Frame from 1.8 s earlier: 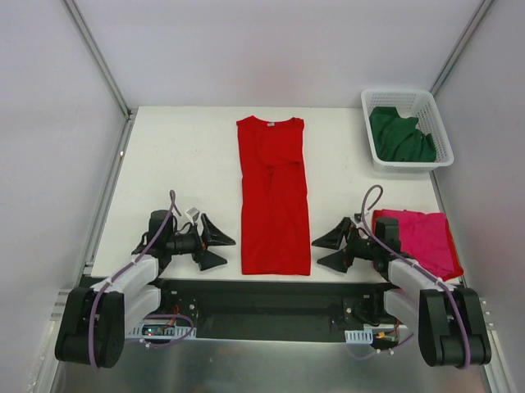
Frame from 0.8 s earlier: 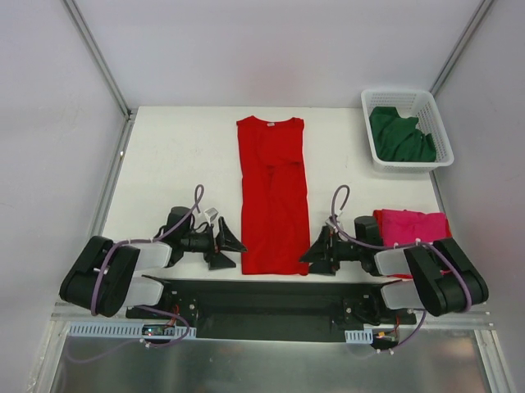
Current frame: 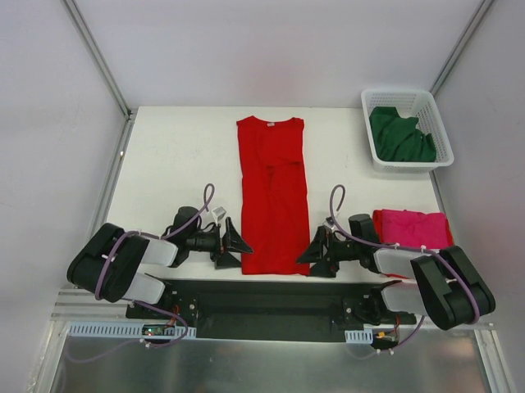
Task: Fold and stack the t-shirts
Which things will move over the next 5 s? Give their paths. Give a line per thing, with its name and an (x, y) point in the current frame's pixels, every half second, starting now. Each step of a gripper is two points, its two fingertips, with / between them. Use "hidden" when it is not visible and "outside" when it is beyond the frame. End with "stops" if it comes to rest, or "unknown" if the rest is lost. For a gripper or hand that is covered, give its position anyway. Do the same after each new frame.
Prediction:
robot's left gripper: (243, 263)/(253, 250) (248, 268)/(258, 255) (251, 268)/(261, 256) (252, 269)/(260, 259) (251, 270)/(257, 264) (251, 270)/(256, 265) (250, 269)/(262, 257) (251, 267)/(264, 255) (252, 267)/(261, 259) (256, 265)/(256, 265) (254, 265)/(254, 265)
robot's right gripper: (296, 262)/(306, 274) (296, 265)/(306, 277) (296, 265)/(306, 276) (294, 262)/(304, 273) (294, 262)/(303, 272) (295, 261)/(304, 271) (296, 259)/(306, 271) (305, 268)/(309, 272) (309, 271)/(309, 271) (309, 271)/(309, 271) (309, 265)/(309, 265)

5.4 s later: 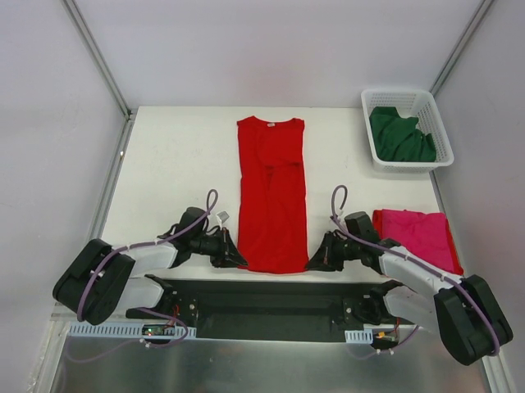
red t-shirt: (272, 196) (270, 201) (269, 208) (267, 216) (266, 225) (266, 224) (266, 221) (266, 217) (266, 211) (266, 204) (266, 200)
robot's left gripper: (248, 263)/(248, 263) (243, 270)/(243, 270) (243, 278)/(243, 278) (240, 293)/(241, 292) (237, 304)/(237, 304) (240, 300)/(241, 300) (246, 291)/(246, 291) (249, 281)/(250, 281) (244, 271)/(244, 270) (242, 248)/(243, 248) (240, 230)/(241, 230)
robot's right gripper: (305, 267)/(305, 267) (302, 276)/(302, 276) (304, 282)/(304, 282) (307, 291)/(307, 291) (308, 298)/(308, 298) (306, 299)/(306, 299) (297, 287)/(297, 287) (297, 278)/(297, 278) (305, 266)/(305, 266) (304, 251)/(304, 251) (302, 229)/(302, 229)

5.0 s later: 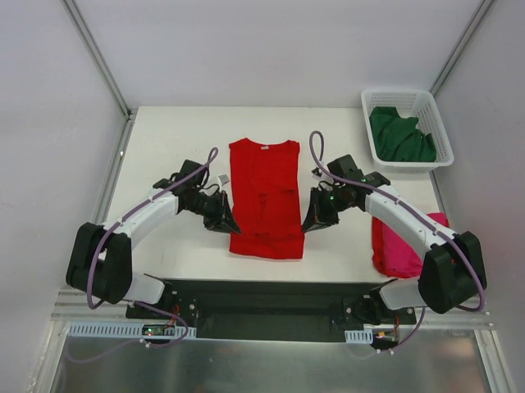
robot's left gripper: (240, 232)/(241, 231) (241, 216)/(241, 216) (240, 210)/(240, 209) (238, 202)/(239, 201) (241, 196)/(242, 196) (242, 194)/(242, 194) (234, 200)/(251, 186) (230, 190)/(248, 178) (221, 234)/(240, 222) (230, 238)/(244, 225) (231, 231)/(244, 218)
robot's right gripper: (302, 230)/(302, 230) (300, 216)/(300, 216) (300, 207)/(300, 207) (298, 197)/(298, 197) (297, 193)/(297, 193) (297, 189)/(297, 189) (294, 190)/(299, 193) (290, 178)/(309, 186) (291, 228)/(311, 235) (289, 225)/(305, 233) (291, 229)/(305, 239)

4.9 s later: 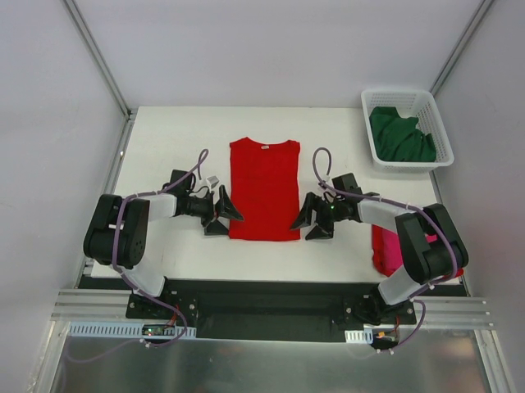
red t-shirt: (265, 191) (265, 191) (265, 191) (265, 191) (265, 191) (265, 191) (265, 191) (266, 195) (267, 206) (267, 220) (268, 226)
robot's left gripper: (231, 231)/(244, 217) (230, 237)/(243, 223) (228, 239)/(242, 226) (229, 237)/(243, 223) (231, 238)/(243, 224) (233, 237)/(238, 232) (235, 235)/(236, 235) (237, 237)/(237, 236) (239, 250)/(239, 250) (239, 269)/(240, 268) (235, 276)/(236, 275)
robot's right gripper: (291, 227)/(305, 237) (290, 230)/(304, 240) (289, 227)/(302, 238) (287, 226)/(299, 236) (286, 228)/(298, 237) (290, 232)/(296, 237) (293, 235)/(293, 235) (294, 237)/(294, 237) (295, 252)/(295, 252) (296, 268)/(297, 268) (298, 278)/(298, 278)

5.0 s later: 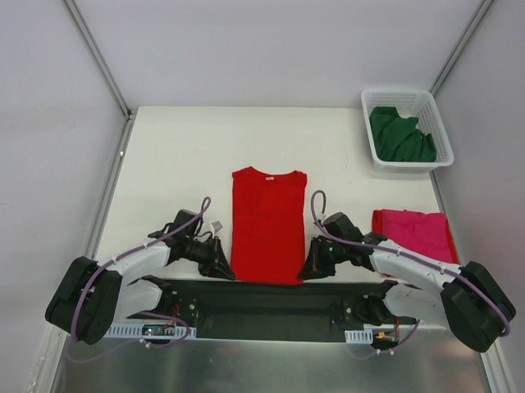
red t-shirt: (268, 227) (269, 220) (269, 210) (270, 201) (270, 197) (270, 195) (269, 193) (268, 187) stops
robot's left gripper: (235, 276)/(236, 275) (241, 255)/(241, 255) (241, 238)/(242, 237) (240, 213)/(241, 212) (238, 190)/(239, 190) (240, 177)/(241, 177) (241, 173)/(242, 173) (237, 165)/(237, 165) stops
robot's right gripper: (298, 278)/(298, 278) (296, 262)/(296, 262) (307, 240)/(307, 240) (307, 221)/(307, 221) (305, 197)/(305, 197) (305, 182)/(305, 182) (301, 174)/(301, 174) (296, 158)/(296, 158) (294, 158)/(294, 158) (290, 156)/(290, 156) (289, 158)/(289, 158)

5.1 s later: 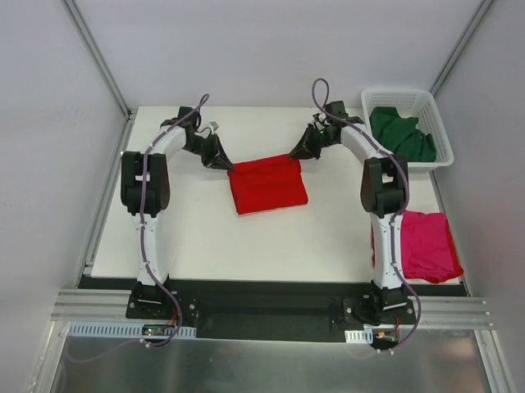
red t-shirt: (268, 184) (268, 184) (268, 185) (268, 185) (263, 191) (253, 201) stops
robot's left gripper: (234, 168)/(234, 168) (221, 169)/(238, 156) (218, 180)/(236, 167) (217, 191)/(233, 178) (216, 205)/(232, 192) (215, 207)/(231, 194) (199, 218)/(217, 201) (205, 195)/(224, 179) (253, 187)/(273, 174) (260, 193)/(280, 180) (260, 194)/(280, 182)
robot's right gripper: (289, 158)/(289, 158) (286, 150)/(303, 163) (251, 157)/(269, 165) (252, 173)/(270, 182) (234, 188)/(250, 199) (225, 187)/(241, 198) (230, 207)/(248, 216) (274, 173)/(295, 181) (348, 208)/(372, 222) (401, 235)/(427, 256) (408, 233)/(427, 256)

